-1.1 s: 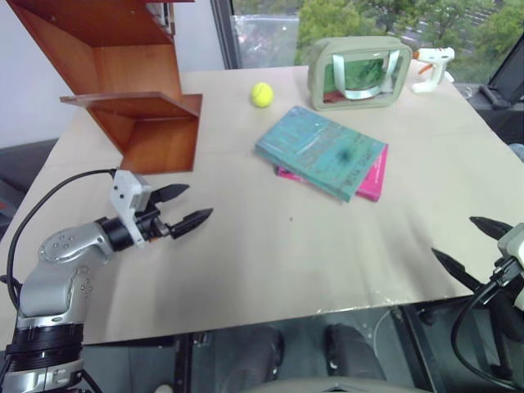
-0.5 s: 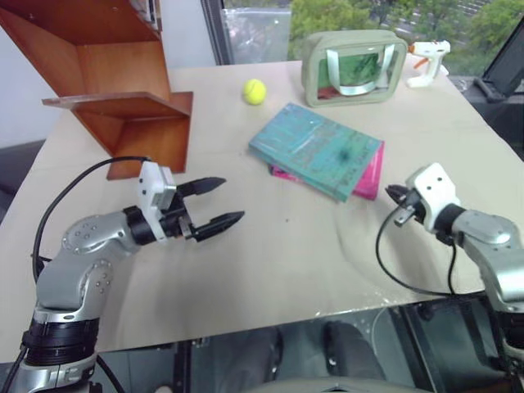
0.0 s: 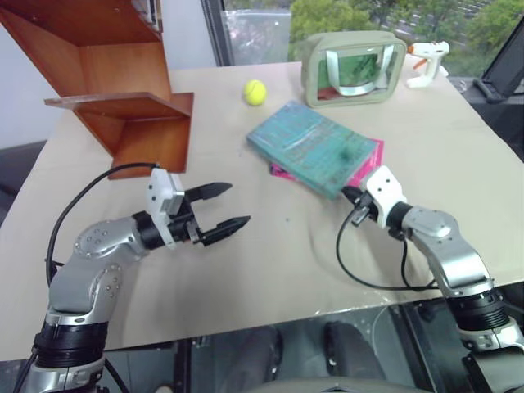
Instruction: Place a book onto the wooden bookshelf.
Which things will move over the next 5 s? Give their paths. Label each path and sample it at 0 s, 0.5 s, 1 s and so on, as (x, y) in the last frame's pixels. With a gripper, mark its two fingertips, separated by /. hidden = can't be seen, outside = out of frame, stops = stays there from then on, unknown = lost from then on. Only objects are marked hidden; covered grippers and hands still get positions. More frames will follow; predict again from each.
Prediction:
teal book: (310, 147) (311, 148) (312, 148) (309, 149) (301, 155) (303, 145) (307, 99) (312, 52) (251, 24) (163, 58) (107, 78)
left gripper: (232, 185)/(251, 217) (253, 184)/(272, 199) (299, 179)/(311, 169) (299, 178)/(308, 172) (292, 180)/(299, 172) (290, 160)/(295, 154) (279, 122)/(285, 121) (268, 85)/(275, 88) (211, 50)/(217, 57) (145, 62)/(148, 77) (96, 62)/(105, 94)
right gripper: (341, 190)/(344, 187) (336, 206)/(345, 197) (349, 220)/(383, 187) (363, 210)/(401, 175) (363, 206)/(402, 172) (364, 204)/(404, 169) (373, 197)/(413, 160) (381, 190)/(423, 152) (375, 175)/(413, 131) (364, 158)/(398, 105) (360, 151)/(389, 95)

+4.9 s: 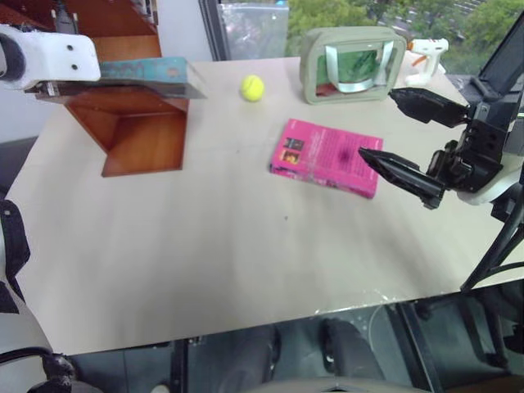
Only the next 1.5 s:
left gripper: (98, 64)/(103, 92) (140, 83)/(153, 112) (221, 151)/(231, 165) (231, 199)/(248, 215)
right gripper: (358, 150)/(388, 93) (365, 165)/(390, 115) (375, 204)/(400, 166) (389, 237)/(418, 210)

